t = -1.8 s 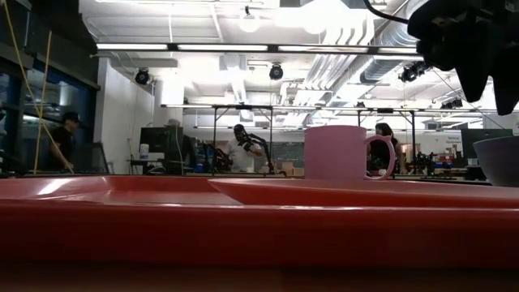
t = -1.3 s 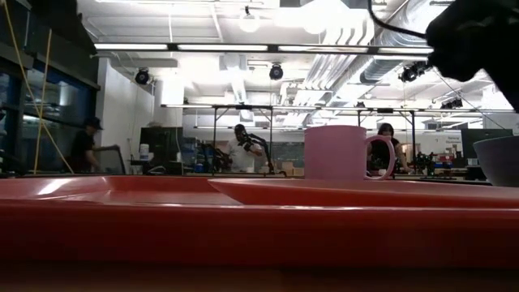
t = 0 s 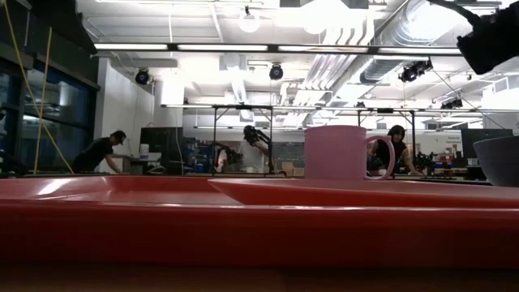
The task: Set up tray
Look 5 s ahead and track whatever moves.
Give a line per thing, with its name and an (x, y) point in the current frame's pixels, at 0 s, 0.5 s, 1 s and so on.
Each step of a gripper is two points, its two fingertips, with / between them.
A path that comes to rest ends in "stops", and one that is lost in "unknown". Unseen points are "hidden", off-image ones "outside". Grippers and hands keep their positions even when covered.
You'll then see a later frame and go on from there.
purple bowl: (516, 161) (516, 161) hidden hidden (452, 35) (428, 30) (431, 62) (434, 93) (428, 136) (367, 133) (371, 138)
red plate: (389, 195) (389, 195) (389, 195) (389, 195) (389, 195) (389, 195) (389, 195) (389, 195) (367, 195) (302, 192) (302, 192)
robot's right gripper: outside outside outside outside outside (361, 17)/(361, 17) (353, 54)/(353, 54) (395, 65)/(395, 65) (354, 137)/(355, 138) (289, 117)/(296, 122) (315, 108)/(336, 124)

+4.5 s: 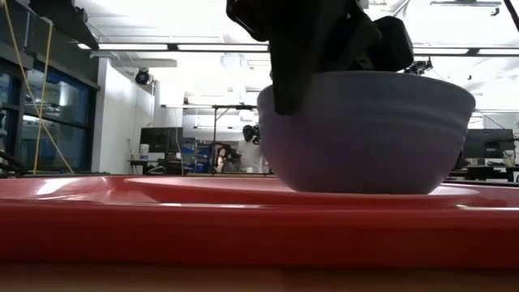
robot's left gripper: (99, 51)/(93, 43) (99, 51)/(92, 43) (99, 51)/(92, 43) (99, 51)/(93, 43) (97, 49)/(90, 39) (81, 35)/(65, 13) (97, 90)/(83, 70) (108, 135)/(96, 123) (117, 153)/(117, 153) (134, 177)/(134, 177) (159, 191)/(159, 191)
robot's right gripper: (289, 117)/(296, 122) (315, 108)/(336, 124) (292, 28)/(318, 57) outside outside outside outside outside outside outside outside

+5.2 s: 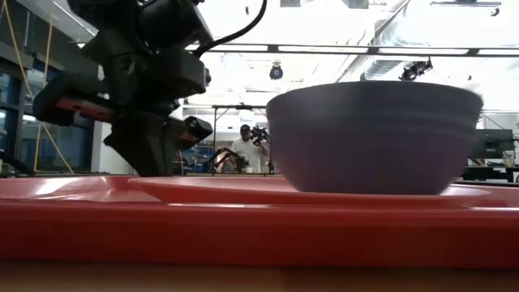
purple bowl: (375, 138) (406, 137) (418, 136) (423, 136) (447, 136) (475, 135) stops
red plate: (309, 192) (337, 193) (349, 193) (353, 193) (374, 194) (397, 195) stops
robot's left gripper: (166, 192)/(166, 192) (205, 164)/(205, 164) (171, 183)/(170, 183) (170, 199)/(170, 199) (210, 190)/(209, 190) (225, 177)/(225, 177) (235, 95)/(234, 94) (188, 30)/(189, 30) (172, 57)/(173, 57) (155, 32)/(156, 32) (150, 15)/(150, 14)
robot's right gripper: outside outside outside outside outside outside outside outside outside (361, 49)/(361, 49) (346, 118)/(346, 118)

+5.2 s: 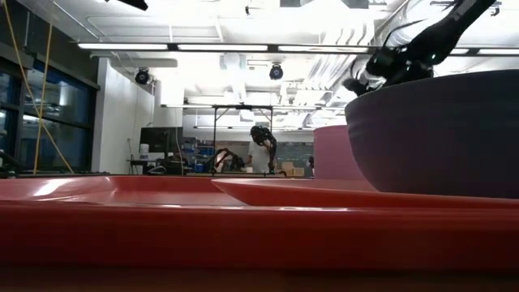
robot's right gripper: (344, 134)/(344, 134) (337, 151)/(339, 153) (321, 120)/(324, 131) (331, 136)/(335, 143) (337, 146)/(342, 152) (335, 146)/(345, 154) (332, 156)/(344, 165) (328, 164)/(341, 173) (323, 171)/(337, 180) (321, 171)/(335, 181) (318, 175)/(331, 185)

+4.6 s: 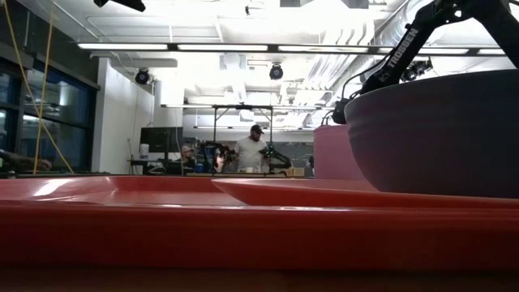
light blue folded napkin: hidden hidden hidden hidden hidden (326, 170) (318, 151) (318, 117) (303, 71) (287, 41) (253, 18)
robot's right gripper: (321, 171)/(335, 181) (315, 174)/(328, 185) (315, 175)/(326, 184) (320, 178)/(324, 182) (320, 178)/(320, 178) (317, 157)/(317, 157) (314, 116)/(314, 116) (312, 79)/(312, 79) (299, 28)/(299, 28) outside outside

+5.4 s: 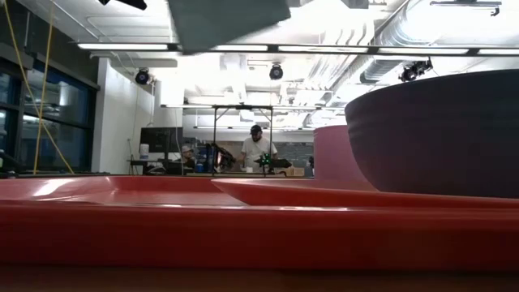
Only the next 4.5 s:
light blue folded napkin: (225, 0) (151, 2) (96, 17) (60, 67) (69, 120) (106, 157) (117, 177) (125, 183) stops
robot's right gripper: outside outside outside outside outside (127, 77)/(127, 77) (161, 119)/(161, 119) (183, 139)/(183, 139) (183, 142)/(183, 142) (181, 144)/(182, 144)

